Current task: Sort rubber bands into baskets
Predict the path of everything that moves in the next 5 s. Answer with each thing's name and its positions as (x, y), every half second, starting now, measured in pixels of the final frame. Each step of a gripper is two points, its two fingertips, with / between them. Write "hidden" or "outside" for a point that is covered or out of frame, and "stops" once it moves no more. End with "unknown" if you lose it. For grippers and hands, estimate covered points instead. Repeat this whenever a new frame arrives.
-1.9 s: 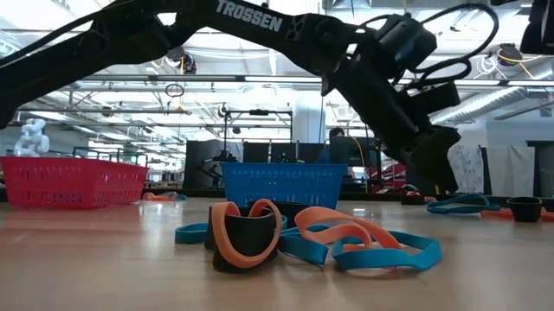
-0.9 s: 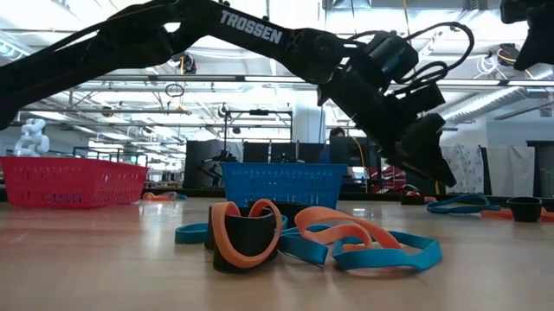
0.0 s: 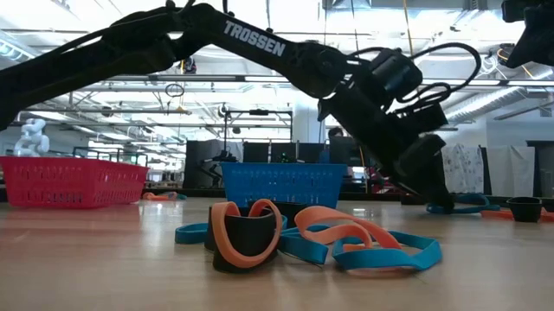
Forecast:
teal rubber band: (459, 203) (460, 203) (461, 203) (453, 176) (446, 149) (431, 118) (388, 71) (340, 30) (299, 1) hidden (141, 37)
robot's left gripper: (439, 202)/(451, 205) (441, 201)/(454, 204) (447, 196)/(460, 198) (452, 197)/(457, 198) (452, 172)/(453, 172) (421, 102)/(421, 102) (397, 39)/(397, 39) (342, 4)/(342, 4) outside outside (148, 34)/(148, 34)
robot's right gripper: (509, 67)/(509, 67) (510, 68)/(510, 68) (510, 68)/(510, 68) (508, 68)/(508, 68) (496, 59)/(496, 59) (483, 56)/(483, 56) (468, 84)/(468, 84) (410, 83)/(410, 83) (308, 76)/(308, 76) (239, 54)/(239, 54) (190, 63)/(190, 63)

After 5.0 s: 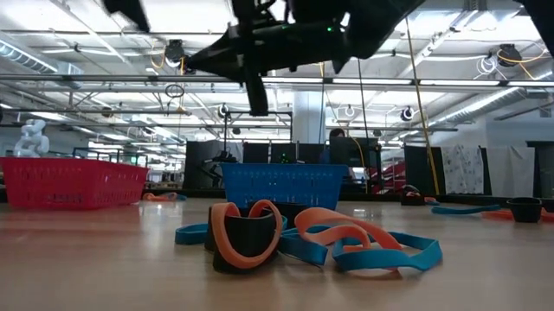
teal rubber band: (141, 37) (100, 137) (94, 155) hidden hidden hidden hidden hidden hidden hidden hidden
teal rubber band: (387, 251) (387, 251) (387, 251) (387, 251) (387, 251) (387, 251) (387, 251) (387, 251) (387, 251) (390, 245) (406, 214)
orange rubber band: (348, 233) (348, 233) (348, 233) (348, 233) (348, 233) (348, 233) (348, 233) (348, 233) (348, 233) (352, 232) (370, 224)
robot's left gripper: (148, 34)/(148, 34) (104, 130)/(104, 130) (98, 147)/(98, 146) (103, 149)/(104, 147) (219, 44)/(218, 28) (323, 16)/outside (401, 101)/(403, 83) (417, 166)/(424, 160) (411, 203)/(417, 204) (397, 247)/(401, 253) (407, 216)/(407, 216)
robot's right gripper: (190, 63)/(190, 63) (215, 92)/(215, 92) (336, 101)/(336, 101) (412, 77)/(412, 77) (440, 67)/(440, 67) (476, 85)/(476, 85) (486, 56)/(486, 56) (474, 79)/(473, 79) (470, 77)/(470, 77) (460, 79)/(460, 79) (457, 82)/(457, 82)

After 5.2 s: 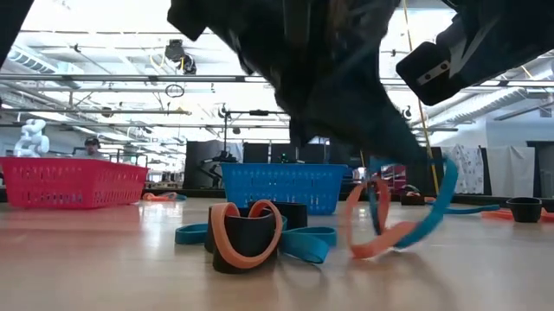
teal rubber band: (413, 202) (330, 100) (241, 60) (144, 116) (88, 153) (83, 163) hidden hidden hidden hidden hidden
orange rubber band: (377, 220) (356, 229) (344, 235) stops
robot's left gripper: (416, 155)/(416, 155) (352, 93)/(352, 93) (244, 65)/(244, 65) (141, 101)/(141, 101) (82, 151)/(82, 151) (86, 151)/(88, 153) (112, 119)/(116, 117) (138, 106)/(143, 103) (170, 98)/(176, 91) stops
robot's right gripper: (455, 83)/(455, 83) (459, 84)/(459, 84) (413, 94)/(413, 94) (353, 104)/(353, 104) (328, 111)/(328, 111) (327, 117)/(327, 117) (379, 147)/(379, 147) (418, 164)/(418, 164) (423, 189)/(425, 189) (421, 202)/(428, 200) (425, 200)/(425, 200)

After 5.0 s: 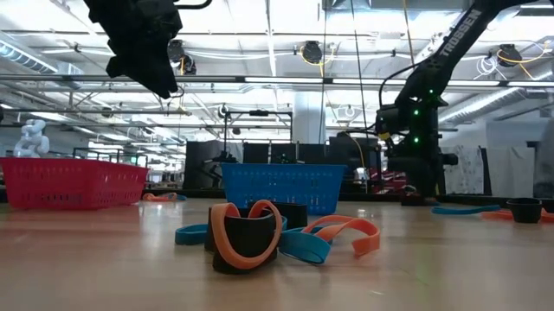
teal rubber band: (429, 201) (415, 166) (423, 177) (430, 188) (424, 191) (393, 176) (357, 203) stops
orange rubber band: (422, 198) (410, 168) (417, 179) (424, 190) (421, 196) (418, 199) stops
robot's left gripper: (169, 98)/(176, 92) (190, 84)/(196, 74) (192, 82)/(198, 72) (196, 79)/(202, 68) (195, 78)/(201, 67) (243, 60)/(246, 41) (280, 95)/(285, 76) (272, 113)/(280, 104) (322, 154)/(331, 150) (349, 190)/(359, 188) (348, 204)/(353, 204)
robot's right gripper: (425, 200)/(425, 200) (413, 155)/(413, 155) (425, 151)/(425, 151) (435, 181)/(435, 181) (429, 181)/(430, 181) (389, 169)/(390, 170) (360, 152)/(361, 153) (374, 168)/(377, 169) (386, 135)/(389, 138) (411, 115)/(414, 118) (413, 113)/(416, 115)

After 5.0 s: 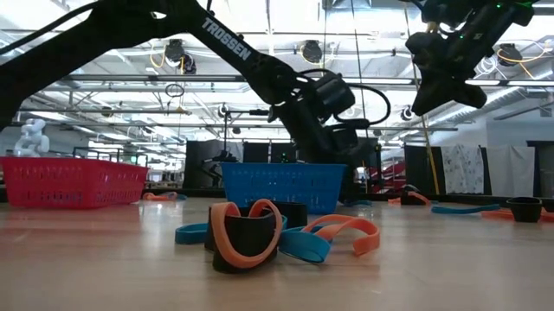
teal rubber band: (357, 203) (351, 158) (271, 112) (150, 135) (103, 149) (94, 158) hidden hidden hidden hidden hidden
robot's left gripper: (348, 204)/(353, 204) (356, 164)/(356, 164) (283, 100)/(283, 100) (150, 135)/(150, 135) (102, 148)/(102, 148) (94, 156)/(97, 156) (93, 155)/(103, 155) (96, 153)/(105, 152) (129, 144)/(132, 138) (238, 58)/(237, 26) (328, 51)/(329, 13)
robot's right gripper: (413, 113)/(416, 115) (414, 113)/(417, 116) (415, 92)/(417, 96) (477, 95)/(479, 101) outside outside outside outside outside outside (460, 52)/(460, 52)

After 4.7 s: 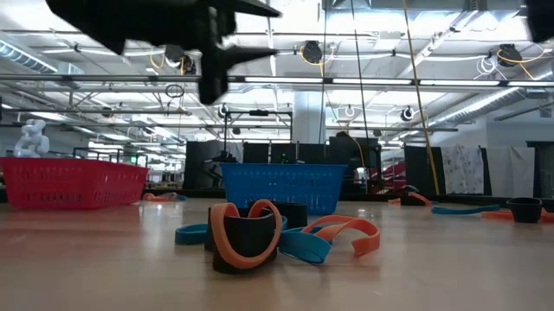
teal rubber band: hidden (389, 5) (378, 2) (335, 28) (284, 62) (209, 91) (122, 120) (86, 142) (80, 155) hidden hidden
robot's left gripper: (279, 52)/(280, 16) (358, 38)/outside (387, 15)/outside outside (357, 29)/(357, 28) (199, 102)/(199, 102) (106, 112)/(106, 112) (84, 150)/(84, 150) (81, 148)/(84, 151) (147, 137)/(152, 128) (242, 49)/(236, 20)
robot's right gripper: outside (404, 14)/(404, 14) outside (379, 0)/(379, 6) (396, 39)/(400, 58) (385, 81)/(391, 94) (344, 78)/(351, 94) (347, 79)/(354, 97) (347, 80)/(354, 97) (349, 78)/(355, 96) (373, 70)/(376, 92)

